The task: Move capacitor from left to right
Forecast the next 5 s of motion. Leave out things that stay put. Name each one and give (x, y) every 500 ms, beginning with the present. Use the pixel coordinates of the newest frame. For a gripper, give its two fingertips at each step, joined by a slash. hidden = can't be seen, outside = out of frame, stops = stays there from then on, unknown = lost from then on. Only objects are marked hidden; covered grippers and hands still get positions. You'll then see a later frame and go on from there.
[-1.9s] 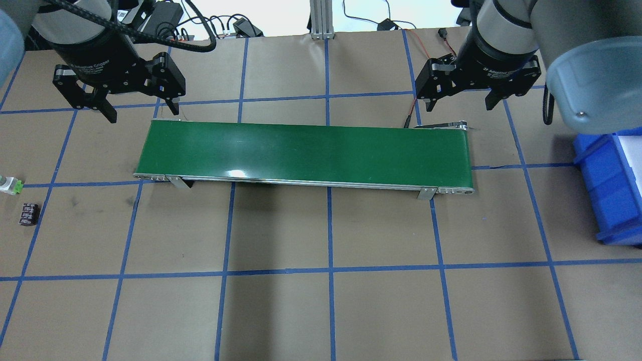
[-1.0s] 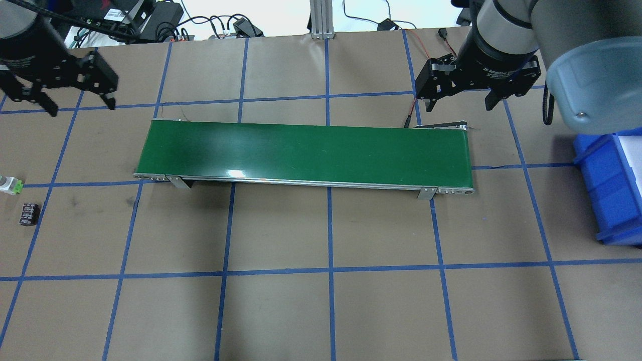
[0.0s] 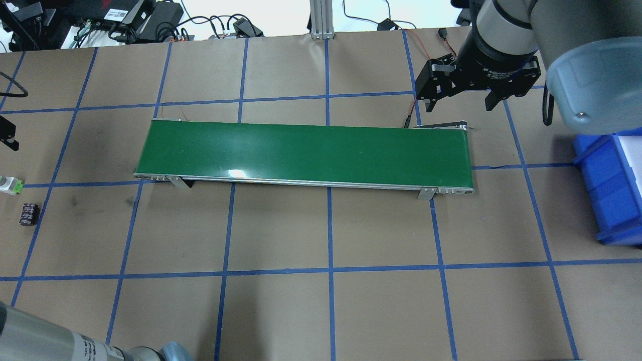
dark cylindrical capacitor: (29, 214) (29, 214) (29, 214) (29, 214) (29, 214) (31, 215) (22, 220) (31, 204) (63, 181) (115, 163) (145, 146)
robot's left gripper: outside/(14, 149) outside/(31, 188) (3, 216)/(41, 204) (11, 220)/(47, 209) (18, 222)/(47, 214) (24, 220)/(38, 216) (19, 225)/(32, 222) (10, 212)/(25, 210) (57, 184)/(72, 183) (114, 165)/(127, 166) (139, 146)/(152, 148)

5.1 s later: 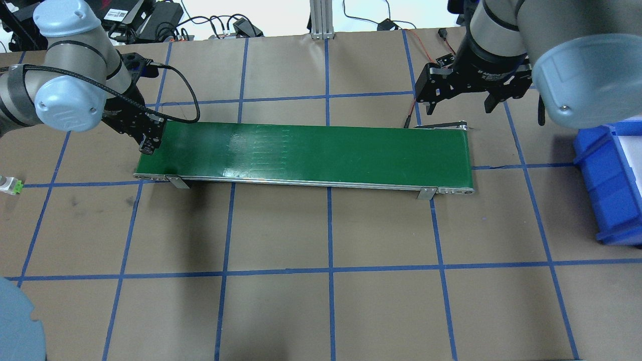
dark cylindrical capacitor: (148, 143) (155, 130) (158, 129) (161, 133) (164, 137) (168, 142) (172, 144) (181, 147) (202, 148) (228, 149) (243, 149)
robot's left gripper: (144, 144)/(157, 146) (152, 129)/(165, 130) (153, 130)/(166, 130) (156, 134)/(169, 135) (158, 138)/(171, 139) (161, 144)/(174, 144) (162, 146)/(176, 146) (154, 143)/(179, 142) (156, 147)/(195, 143) (145, 126)/(192, 121) (132, 110)/(187, 103)
robot's right gripper: (431, 110)/(485, 108) (423, 121)/(474, 119) (418, 124)/(465, 121) (434, 120)/(477, 119) (431, 124)/(468, 123) (426, 128)/(460, 129) (424, 126)/(459, 131) (424, 127)/(458, 132) (424, 130)/(458, 135) (422, 142)/(456, 147) (422, 148)/(456, 153)

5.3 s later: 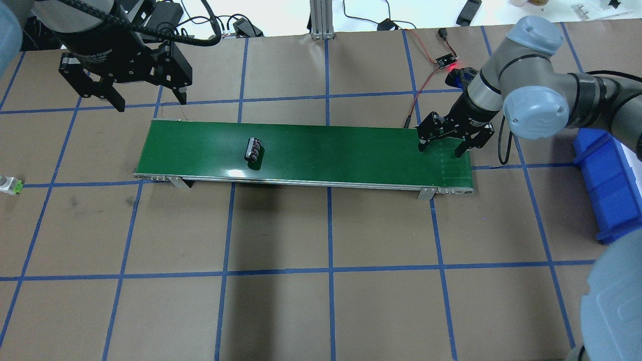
dark cylindrical capacitor: (253, 149) (269, 150) (285, 150) (303, 151) (319, 152) (335, 152) (349, 153) (361, 153) (373, 154) (386, 154) (400, 155)

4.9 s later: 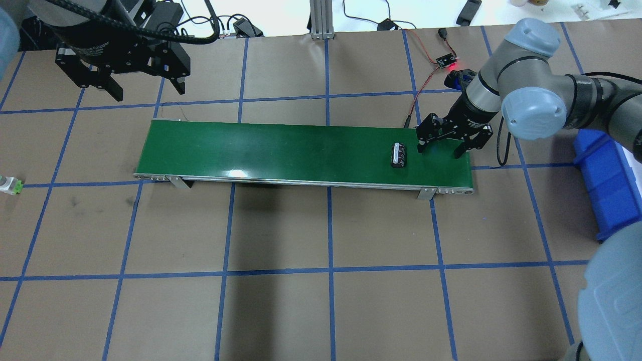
dark cylindrical capacitor: (398, 154) (413, 155) (422, 155) (430, 155) (441, 159) (452, 163) (461, 150) (536, 122) hidden hidden hidden
robot's right gripper: (421, 149)/(455, 155) (421, 149)/(455, 155) (421, 149)/(455, 155) (421, 149)/(455, 155) (424, 150)/(455, 155) (440, 154)/(453, 155) (447, 146)/(461, 147) (511, 114)/(526, 110) (620, 121)/(633, 113) outside outside

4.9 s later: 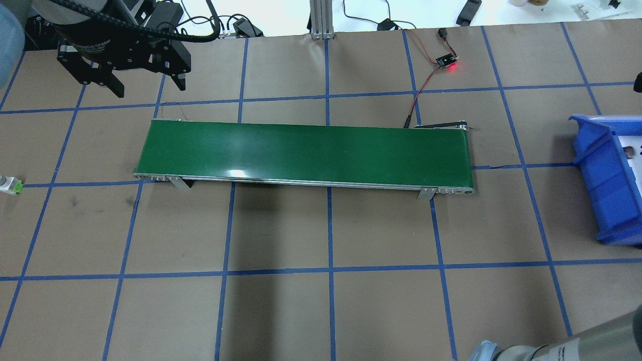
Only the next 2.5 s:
robot's right gripper: outside (627, 138)/outside (562, 116)/(608, 96) (456, 129)/(513, 113) (420, 137)/(478, 124) (413, 117)/(469, 105)

